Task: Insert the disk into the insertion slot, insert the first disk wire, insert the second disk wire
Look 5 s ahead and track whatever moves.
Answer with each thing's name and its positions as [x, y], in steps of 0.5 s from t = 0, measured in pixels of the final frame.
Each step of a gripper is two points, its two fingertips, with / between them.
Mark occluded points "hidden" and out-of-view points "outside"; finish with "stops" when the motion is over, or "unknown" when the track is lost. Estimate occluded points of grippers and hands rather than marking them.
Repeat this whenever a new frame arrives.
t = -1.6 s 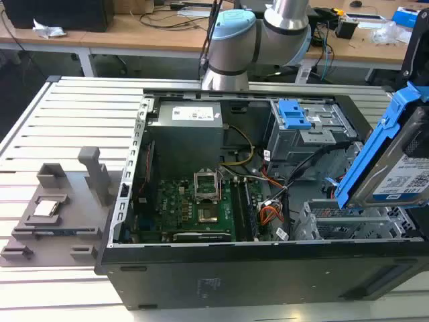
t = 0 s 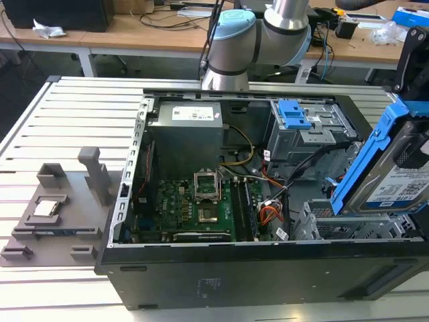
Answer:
hard disk in blue caddy: [407, 163] [405, 165] [403, 167] [401, 169] [399, 171] [397, 173] [395, 175] [393, 177] [392, 179] [390, 181] [388, 183]
gripper: [394, 141]/[408, 159] [392, 144]/[406, 162] [390, 146]/[404, 165] [389, 148]/[402, 166] [388, 150]/[401, 168] [386, 152]/[399, 170] [385, 154]/[398, 171] [383, 156]/[396, 174] [382, 158]/[394, 176] [380, 160]/[392, 178] [379, 163]/[391, 180]

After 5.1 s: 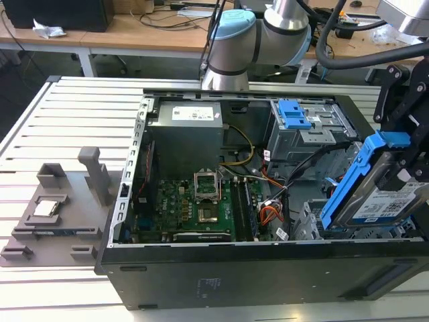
hard disk in blue caddy: [388, 183] [387, 184] [384, 181] [380, 176] [376, 171] [373, 170] [372, 172] [370, 174] [369, 176] [366, 180] [364, 183]
gripper: [378, 163]/[390, 181] [377, 165]/[389, 183] [375, 162]/[386, 179] [370, 155]/[381, 171] [367, 151]/[378, 167] [364, 150]/[374, 166] [362, 153]/[372, 169] [360, 156]/[370, 172] [359, 158]/[369, 174] [357, 161]/[366, 177] [355, 165]/[364, 180]

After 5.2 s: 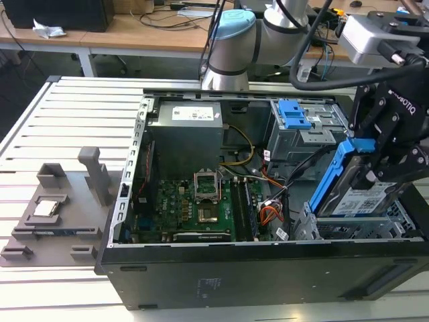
hard disk in blue caddy: [363, 184] [360, 187] [355, 195] [346, 209] [342, 220] [340, 224] stops
gripper: [354, 166]/[363, 182] [352, 170]/[360, 185] [350, 172]/[359, 187] [350, 172]/[359, 188] [350, 169]/[361, 190] [350, 171]/[360, 188] [354, 179]/[355, 181] [355, 180]/[355, 180] stops

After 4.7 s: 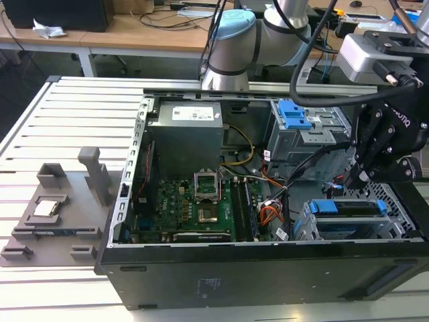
gripper: [357, 181]/[357, 181] [356, 183]/[356, 183] [354, 185]/[354, 186] [354, 188]/[354, 188] [363, 189]/[363, 190] [366, 189]/[366, 190] [366, 189]/[366, 190] [366, 189]/[366, 190] [363, 185]/[369, 195] [362, 182]/[371, 197] [362, 182]/[373, 197]

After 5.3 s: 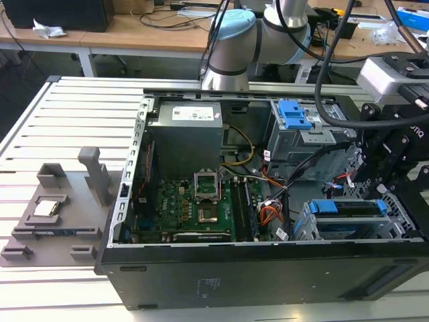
gripper: [363, 178]/[373, 193] [362, 173]/[373, 187] [361, 167]/[372, 180] [361, 163]/[372, 176] [362, 162]/[373, 175] [364, 160]/[376, 173] [365, 158]/[376, 170] [366, 157]/[377, 169] [366, 157]/[378, 169] [368, 160]/[380, 171] [369, 162]/[382, 174]

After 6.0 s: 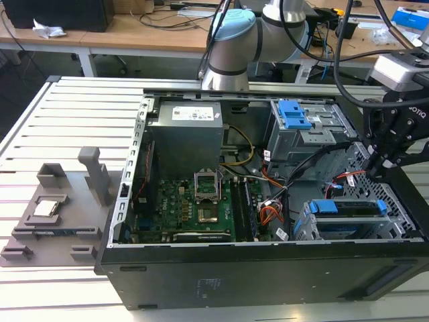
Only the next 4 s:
red and black disk power cable: [348, 176] [348, 174] [346, 174] [344, 176] [344, 180] [345, 183] stops
gripper: [374, 166]/[377, 170] [375, 165]/[378, 168] [372, 164]/[376, 167] [369, 168]/[372, 171] [370, 176]/[374, 180] [372, 179]/[376, 183] [375, 185]/[379, 189] stops

